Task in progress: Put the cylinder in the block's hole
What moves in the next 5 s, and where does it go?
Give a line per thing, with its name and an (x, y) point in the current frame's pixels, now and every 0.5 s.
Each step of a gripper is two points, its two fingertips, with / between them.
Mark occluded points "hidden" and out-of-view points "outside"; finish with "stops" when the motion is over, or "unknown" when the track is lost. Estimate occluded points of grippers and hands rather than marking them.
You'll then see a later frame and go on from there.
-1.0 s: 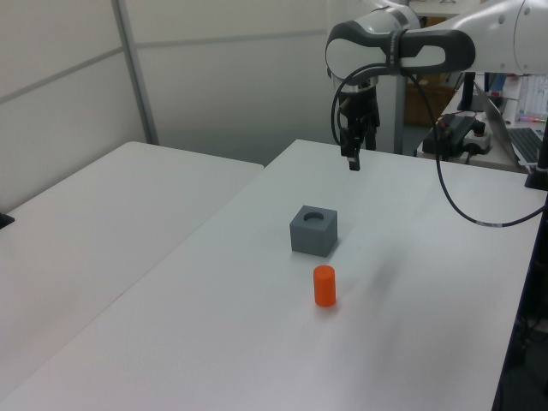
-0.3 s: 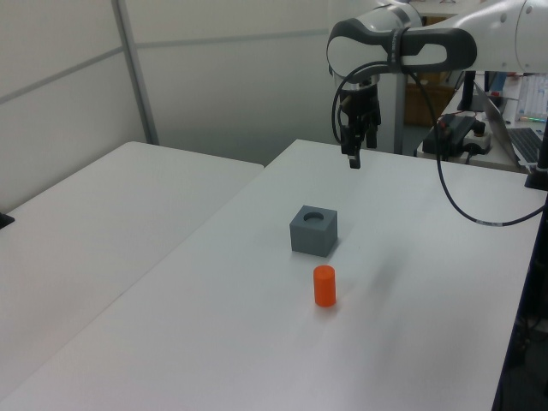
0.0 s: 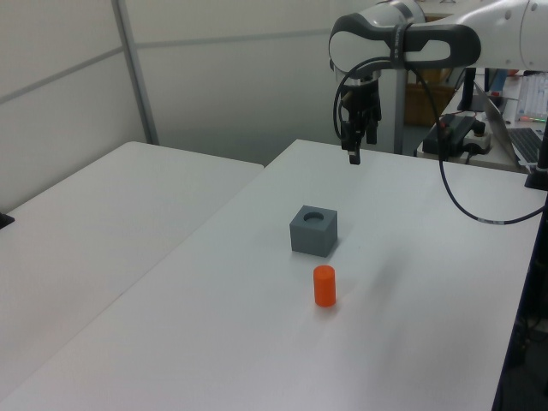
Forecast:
orange cylinder: (325, 286) (325, 286) (325, 286) (324, 287) (322, 286) (316, 257) (314, 193) (315, 196) (315, 201) (316, 207) (316, 213)
gripper: (371, 144)/(356, 163) (366, 171)/(355, 193) (342, 231)/(337, 257) (330, 264)/(326, 292) (324, 271)/(322, 290) (316, 245)/(311, 259) (325, 171)/(316, 180) (323, 183)/(313, 192) (322, 187)/(312, 196) (320, 192)/(310, 201) (326, 200)/(316, 208)

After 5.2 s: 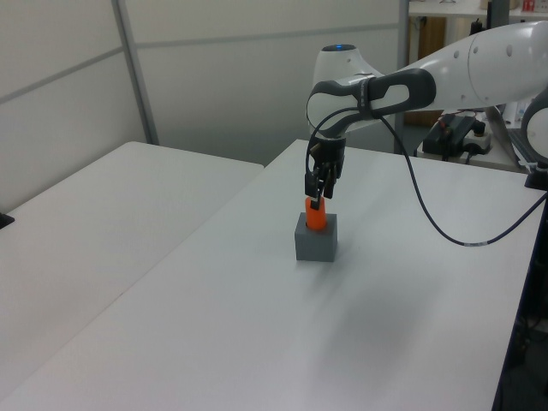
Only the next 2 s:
gripper: (327, 198)/(316, 209) (332, 168)/(314, 183) (364, 145)/(346, 162) (374, 144)/(357, 162) (374, 144)/(357, 163)

